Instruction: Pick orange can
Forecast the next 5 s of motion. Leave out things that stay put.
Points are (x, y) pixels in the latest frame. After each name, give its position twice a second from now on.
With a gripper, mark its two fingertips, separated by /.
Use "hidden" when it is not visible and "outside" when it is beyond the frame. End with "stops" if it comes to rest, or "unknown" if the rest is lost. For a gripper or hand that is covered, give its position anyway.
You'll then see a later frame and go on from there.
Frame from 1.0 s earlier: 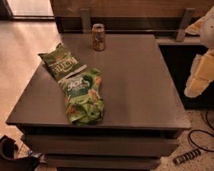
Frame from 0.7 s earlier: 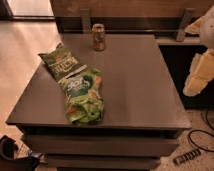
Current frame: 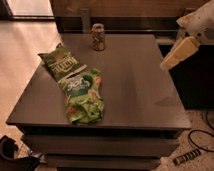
robot gripper: (163, 67)/(177, 21) (142, 52)/(164, 16) (120, 41)/(147, 11) (114, 41)/(141, 14) (103, 41)/(128, 18) (93, 42)/(115, 22) (87, 43)/(108, 26) (86, 42)/(101, 29) (88, 38)/(94, 32) stops

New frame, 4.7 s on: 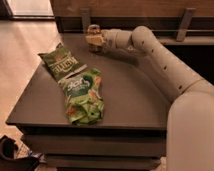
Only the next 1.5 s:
orange can: (95, 38) (95, 38) (98, 35) (100, 29)
robot gripper: (87, 38)/(93, 32) (87, 38)/(93, 32) (90, 35)/(96, 29) (91, 30)/(98, 23)

